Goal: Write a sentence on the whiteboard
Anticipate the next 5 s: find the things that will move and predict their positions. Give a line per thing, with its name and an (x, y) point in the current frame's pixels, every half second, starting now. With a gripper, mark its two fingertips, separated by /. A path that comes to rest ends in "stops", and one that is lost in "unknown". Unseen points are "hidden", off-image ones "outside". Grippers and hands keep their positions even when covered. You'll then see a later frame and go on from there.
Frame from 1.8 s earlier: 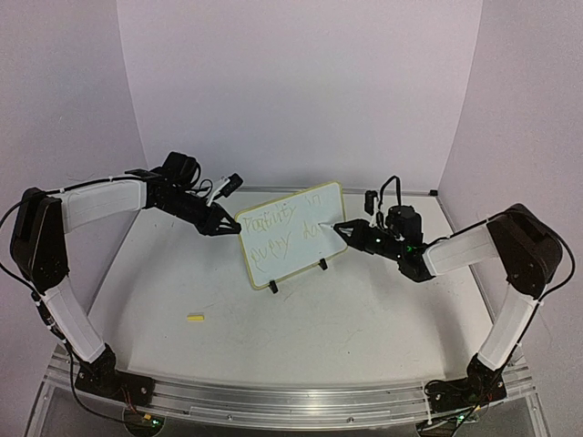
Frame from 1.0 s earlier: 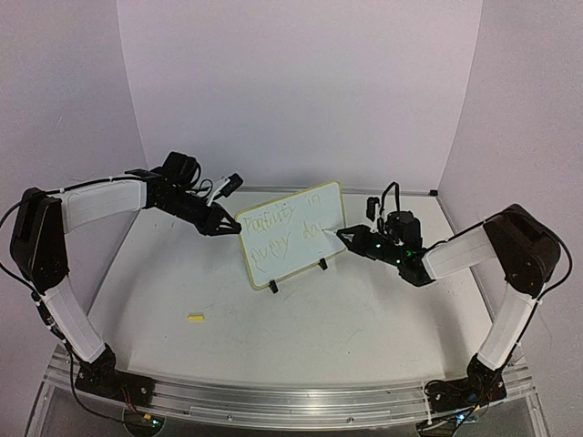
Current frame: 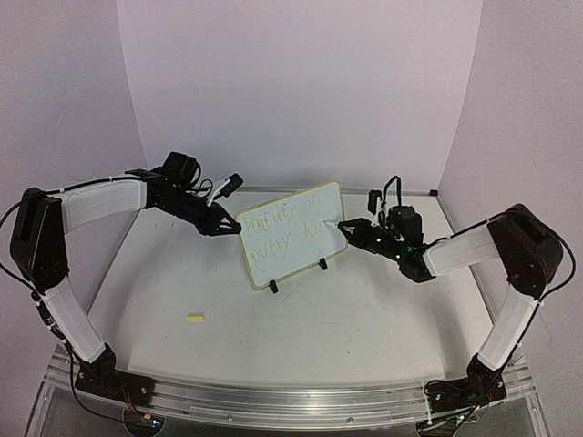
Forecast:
white marker pen: (342, 226) (342, 233) (337, 253) (347, 230) (345, 232) (345, 233) (362, 216) (376, 211) (378, 222) (379, 231) (376, 236)
left gripper: (240, 231)/(240, 226) (240, 231)/(240, 226) (240, 231)/(240, 226) (240, 231)/(240, 226) (240, 231)/(240, 226) (240, 232)/(240, 226) (239, 235)/(239, 230) (226, 237)/(228, 231) (211, 270)/(215, 265) (201, 296)/(210, 291) (199, 313)/(215, 308)
right gripper: (337, 227)/(339, 222) (336, 234)/(338, 229) (331, 253)/(332, 249) (343, 230)/(344, 226) (340, 232)/(342, 228) (338, 233)/(340, 228) (356, 216)/(358, 211) (370, 211)/(372, 206) (373, 222)/(375, 218) (374, 231)/(376, 226) (372, 236)/(373, 231)

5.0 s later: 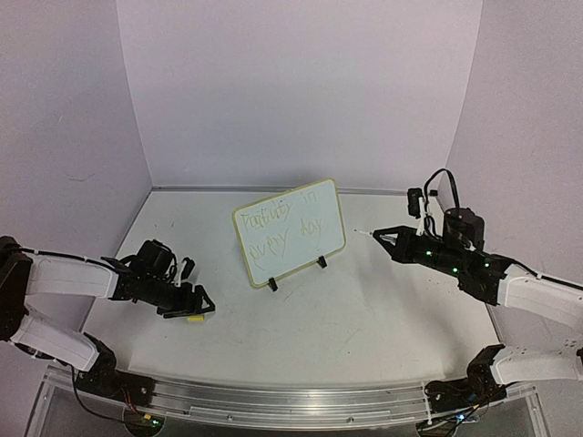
white marker pen: (376, 236) (376, 238) (375, 239) (376, 242) (377, 245) (378, 246) (378, 246) (379, 245) (379, 245) (379, 245) (375, 250)
yellow marker cap: (196, 318) (198, 321) (201, 324) (202, 324) (211, 324) (219, 319) (215, 317) hidden hidden (218, 317) (221, 316)
left gripper: (199, 313)/(215, 308) (197, 321)/(215, 316) (196, 329)/(214, 324) (198, 331)/(211, 328) (208, 330)/(221, 328) (219, 322)/(233, 318) (220, 313)/(235, 305) (216, 324)/(228, 317) (211, 328)/(225, 323) stops
right gripper: (372, 236)/(373, 231) (371, 238)/(373, 233) (371, 239)/(373, 235) (371, 243)/(373, 239) (372, 246)/(374, 242) (373, 247)/(374, 242) (373, 247)/(375, 242) (374, 246)/(376, 241) (374, 246)/(376, 241) (374, 246)/(376, 242) (371, 250)/(373, 245)

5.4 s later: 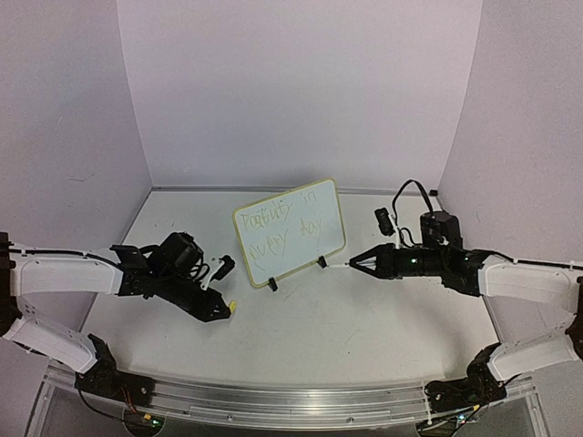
white marker pen: (353, 265) (334, 266) (326, 278) (312, 289) (308, 295) stops
yellow marker cap: (231, 308) (259, 289) (272, 311) (274, 315) (275, 316) stops
left gripper: (227, 318)/(230, 312) (254, 299)/(257, 293) (266, 319)/(269, 313) (267, 322)/(271, 316) (269, 323)/(272, 317) stops
right gripper: (349, 266)/(350, 260) (332, 267)/(332, 261) (324, 279)/(323, 274) (310, 290)/(308, 285) (305, 296)/(303, 290) stops

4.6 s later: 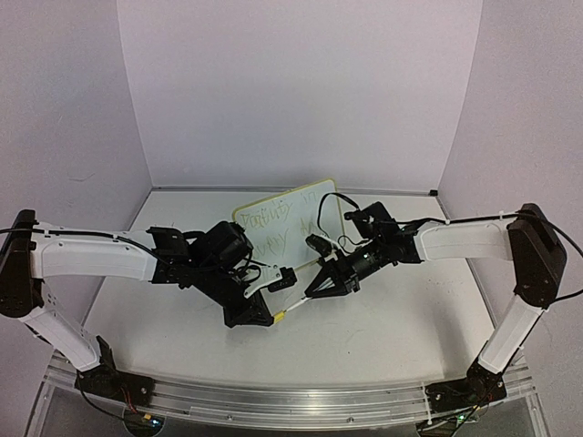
white marker pen: (308, 297) (308, 297) (307, 298) (305, 299) (299, 305) (298, 306) (299, 303) (299, 302) (299, 300) (303, 288) (304, 284)
yellow marker cap: (277, 318) (277, 318) (277, 319) (277, 319) (277, 320) (279, 319) (281, 318) (280, 318) (278, 317) (282, 304) (282, 298)
left gripper: (271, 326)/(274, 320) (271, 327)/(274, 320) (271, 327)/(274, 320) (271, 327)/(274, 320) (271, 328)/(274, 322) (272, 328)/(275, 321) (273, 325)/(277, 319) (280, 315)/(284, 309) (289, 301)/(292, 294) (279, 305)/(282, 296) (282, 314)/(285, 304)
right gripper: (306, 297)/(304, 291) (306, 297)/(304, 292) (305, 298)/(303, 293) (304, 300)/(302, 295) (297, 305)/(295, 299) (296, 306)/(293, 300) (297, 304)/(295, 298) (296, 303)/(294, 298) (296, 302)/(294, 297) (300, 290)/(297, 285) (301, 285)/(298, 281)

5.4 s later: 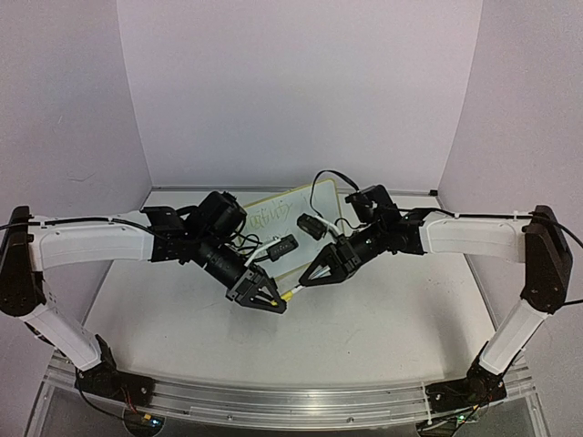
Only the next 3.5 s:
white marker pen: (305, 284) (302, 289) (298, 293) (296, 293) (247, 288) (209, 263) (207, 248) (203, 242)
yellow marker cap: (282, 299) (281, 305) (277, 310) (274, 310) (230, 310) (204, 282) (203, 262) (198, 255)
left gripper: (282, 312)/(286, 304) (280, 320)/(284, 310) (276, 325)/(281, 316) (273, 324)/(278, 315) (232, 322)/(236, 315) (200, 291)/(207, 288) (200, 265)/(212, 262) (188, 245)/(198, 241)
right gripper: (301, 286)/(298, 281) (298, 291)/(296, 287) (294, 296)/(291, 291) (291, 295)/(289, 290) (332, 247)/(330, 240) (382, 227)/(378, 220) (398, 234)/(389, 223) (414, 235)/(405, 222)

